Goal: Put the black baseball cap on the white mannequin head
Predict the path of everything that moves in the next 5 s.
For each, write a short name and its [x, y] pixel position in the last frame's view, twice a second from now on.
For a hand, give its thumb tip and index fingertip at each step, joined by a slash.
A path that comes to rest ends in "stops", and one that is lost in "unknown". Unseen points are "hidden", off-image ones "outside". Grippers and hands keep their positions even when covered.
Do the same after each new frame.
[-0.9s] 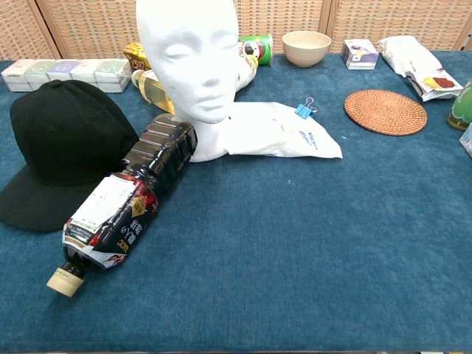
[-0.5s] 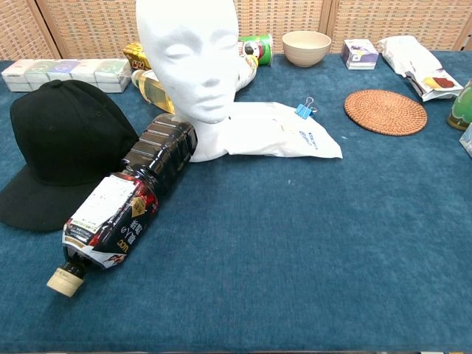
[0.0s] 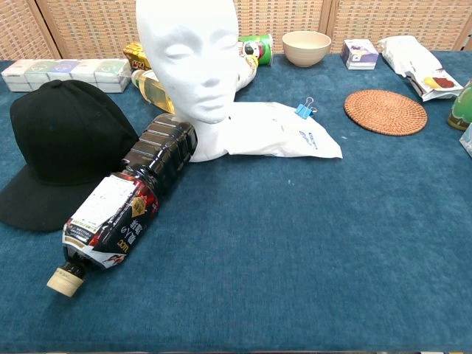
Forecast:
black baseball cap: [67, 153] [67, 153] [67, 153] [67, 153] [67, 153] [69, 150] [80, 134] [102, 102] [103, 91] [80, 91] [69, 61]
five-fingered robot hand: outside outside outside outside [1, 226]/[1, 194] [13, 222]/[12, 193] [31, 199]/[26, 172] [57, 141]/[59, 112] [59, 116]/[68, 102] [46, 96]/[49, 86] [47, 49]/[50, 38]

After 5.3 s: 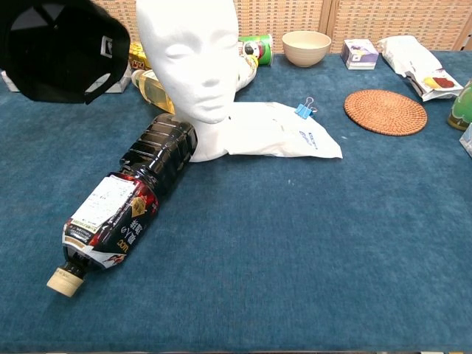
black baseball cap: [63, 43] [100, 6] hidden [184, 0] [189, 1] [178, 3] [176, 5] stops
five-fingered robot hand: [47, 21]/[50, 9] outside outside outside outside outside outside outside outside [112, 1]/[111, 0] outside

